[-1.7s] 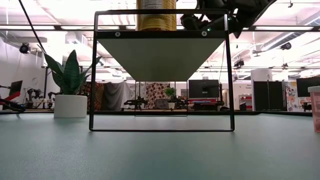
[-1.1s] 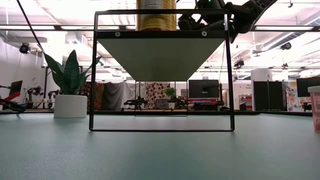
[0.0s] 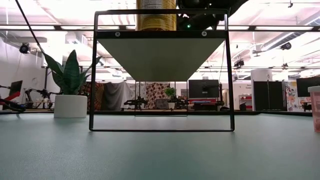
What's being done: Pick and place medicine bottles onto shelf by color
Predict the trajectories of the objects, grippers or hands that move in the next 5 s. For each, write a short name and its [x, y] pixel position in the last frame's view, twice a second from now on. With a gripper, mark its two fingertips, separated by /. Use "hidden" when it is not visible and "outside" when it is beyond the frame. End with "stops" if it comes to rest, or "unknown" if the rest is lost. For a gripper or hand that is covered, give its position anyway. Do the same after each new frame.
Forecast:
robot's left gripper: outside [127, 5]/[131, 5] [133, 27]/[134, 26] [139, 41]/[139, 41] [138, 44]/[138, 44] [128, 33]/[128, 33] [129, 24]/[129, 24] [139, 34]/[139, 34] [137, 30]/[137, 30] [141, 31]/[141, 31] [141, 38]/[141, 38]
robot's right gripper: [153, 50]/[153, 50] [160, 43]/[160, 43] [167, 39]/[167, 39] [169, 42]/[169, 42] [170, 44]/[170, 44] [175, 47]/[175, 47] [177, 37]/[177, 37] [179, 37]/[179, 37] stops

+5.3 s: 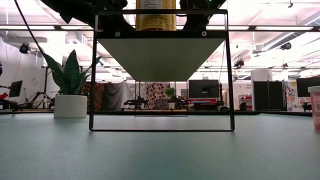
yellow medicine bottle: [157, 14] [157, 14] [157, 14] [156, 14] [146, 14] [135, 14] [124, 14] stops
robot's left gripper: [140, 36]/[140, 36] [136, 31]/[136, 31] [134, 8]/[134, 8] outside outside outside outside outside outside outside outside
robot's right gripper: [180, 38]/[180, 38] [180, 38]/[180, 38] [179, 31]/[179, 31] [187, 21]/[187, 21] [171, 10]/[171, 10] [154, 16]/[154, 16] [187, 9]/[187, 9] [275, 5]/[275, 5] outside outside outside

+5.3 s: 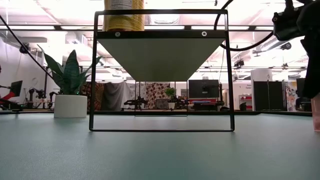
pink translucent pill container: [315, 109] [314, 72] [251, 27] [206, 18] hidden hidden hidden hidden hidden hidden hidden
robot's right gripper: outside [312, 55]/[313, 58] [242, 17]/[244, 20] [196, 15]/[197, 19] [180, 40]/[180, 42] [170, 46]/[170, 49] [170, 52]/[170, 54] [171, 53]/[171, 55] [171, 53]/[171, 56] [173, 40]/[173, 43] [177, 51]/[177, 51]

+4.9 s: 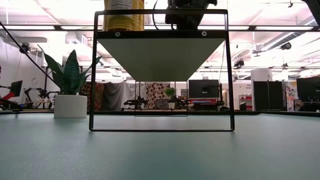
robot's right gripper: [177, 51]/[177, 51] [176, 49]/[176, 50] [177, 45]/[177, 45] [179, 30]/[179, 30] [176, 53]/[176, 53] [175, 53]/[175, 53] [175, 54]/[175, 54] [175, 45]/[175, 45] [184, 9]/[184, 9] [192, 18]/[192, 18] [192, 18]/[192, 18]

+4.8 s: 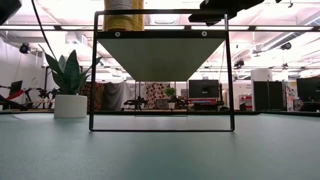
robot's right gripper: [192, 18]/[192, 18] [192, 18]/[192, 18] [193, 19]/[193, 19] [193, 19]/[193, 19] [198, 7]/[198, 7] [200, 9]/[200, 9] [201, 10]/[201, 10] [202, 13]/[202, 13] stops

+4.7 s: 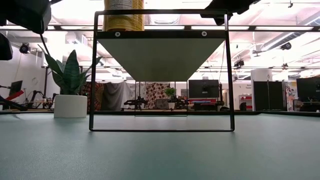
robot's right gripper: [204, 13]/[204, 13] [204, 13]/[204, 13] [204, 13]/[204, 13] [204, 13]/[204, 13] [204, 12]/[204, 13] [213, 7]/[213, 7] [218, 2]/[218, 2] stops

